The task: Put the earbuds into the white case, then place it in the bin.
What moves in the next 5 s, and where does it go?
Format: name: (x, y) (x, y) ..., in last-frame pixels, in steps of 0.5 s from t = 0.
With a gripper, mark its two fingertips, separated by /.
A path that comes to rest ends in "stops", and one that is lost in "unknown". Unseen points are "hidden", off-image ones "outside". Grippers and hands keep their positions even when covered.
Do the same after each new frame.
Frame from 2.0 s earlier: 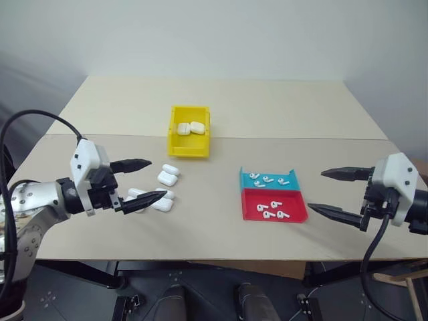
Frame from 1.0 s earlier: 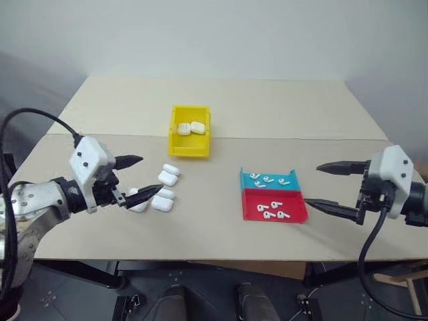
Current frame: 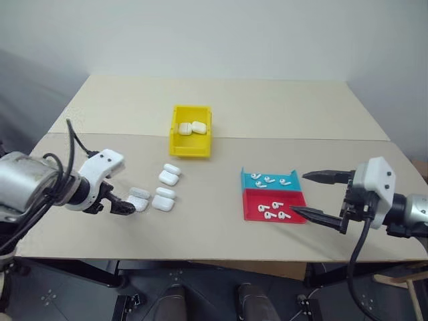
white earbud case: (137, 200) (137, 200) (137, 200) (137, 200) (132, 173) (183, 140) (244, 159) (253, 175) (251, 179) (251, 179) (253, 176)
white earbud: (283, 215) (283, 215) (283, 215) (283, 215) (283, 215) (283, 215) (283, 215) (283, 215) (283, 215) (284, 214) (284, 205)
left gripper: (135, 210)/(117, 186) (142, 212)/(127, 190) (150, 209)/(132, 190) (147, 207)/(130, 196) (147, 181)/(124, 171) (201, 148)/(175, 136) (258, 177)/(249, 147) (267, 194)/(259, 162) (265, 199)/(257, 167) (265, 199)/(256, 167) (267, 196)/(258, 163)
right gripper: (290, 207)/(302, 177) (284, 211)/(298, 180) (282, 211)/(296, 181) (282, 214)/(295, 183) (278, 207)/(292, 177) (276, 195)/(290, 166) (274, 203)/(284, 174) (281, 213)/(288, 194) (280, 217)/(285, 204) (280, 216)/(284, 208) (281, 208)/(284, 201)

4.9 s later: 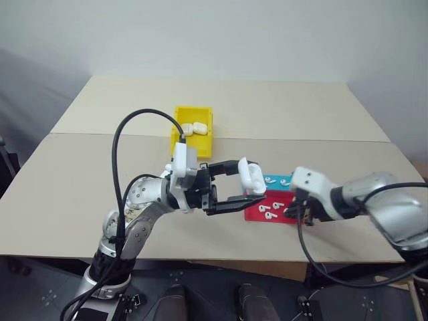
white earbud case: (252, 177) (254, 174) (257, 171) (256, 171) (255, 173) (254, 169) (253, 163) (253, 160) (252, 159) (247, 164) (242, 168)
white earbud: (288, 211) (272, 181) (256, 152) (255, 154) (257, 161) (257, 160) (255, 155) (255, 152) (254, 152) (249, 156) (244, 160)
left gripper: (266, 197)/(257, 164) (268, 194)/(259, 161) (270, 191)/(261, 159) (269, 191)/(260, 159) (269, 193)/(259, 160) (270, 189)/(259, 157) (267, 181)/(256, 151) (268, 179)/(256, 148) (267, 178)/(255, 148) (262, 183)/(251, 152) (257, 187)/(246, 156)
right gripper: (284, 214)/(287, 207) (267, 184)/(271, 176) (250, 154)/(255, 145) (248, 156)/(254, 148) (250, 162)/(259, 145) (251, 165)/(263, 142) (272, 155)/(284, 131) (278, 166)/(288, 142) (279, 176)/(284, 153) (279, 180)/(283, 163) (279, 184)/(281, 172)

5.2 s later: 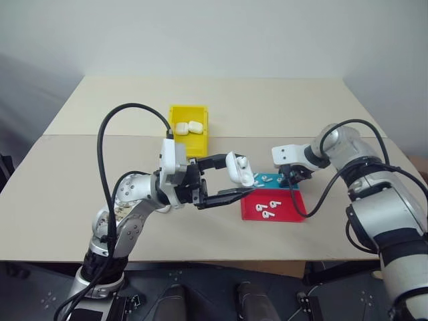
white earbud case: (240, 170) (244, 169) (248, 169) (252, 169) (251, 170) (251, 170) (254, 173) (264, 174) (246, 159) (198, 107) (195, 131)
white earbud: (242, 162) (246, 162) (251, 161) (256, 161) (255, 162) (254, 163) (256, 166) (265, 167) hidden hidden hidden
white earbud: (284, 182) (282, 175) (280, 167) (272, 161) (266, 167) (260, 173) (259, 179) (270, 180) hidden hidden hidden
left gripper: (255, 189)/(245, 158) (258, 190)/(248, 158) (262, 190)/(253, 157) (265, 191)/(257, 157) (265, 191)/(256, 158) (264, 191)/(255, 159) (266, 192)/(257, 162) (274, 190)/(263, 164) (255, 171)/(242, 149) (209, 110)/(188, 105) (201, 128)/(180, 126)
right gripper: (280, 185)/(281, 176) (277, 179)/(280, 170) (274, 172)/(279, 163) (265, 167)/(272, 157) (266, 171)/(273, 157) (267, 175)/(274, 158) (266, 159)/(271, 148) (245, 159)/(247, 156) (265, 158)/(267, 155) (282, 133)/(285, 131) (277, 135)/(280, 133)

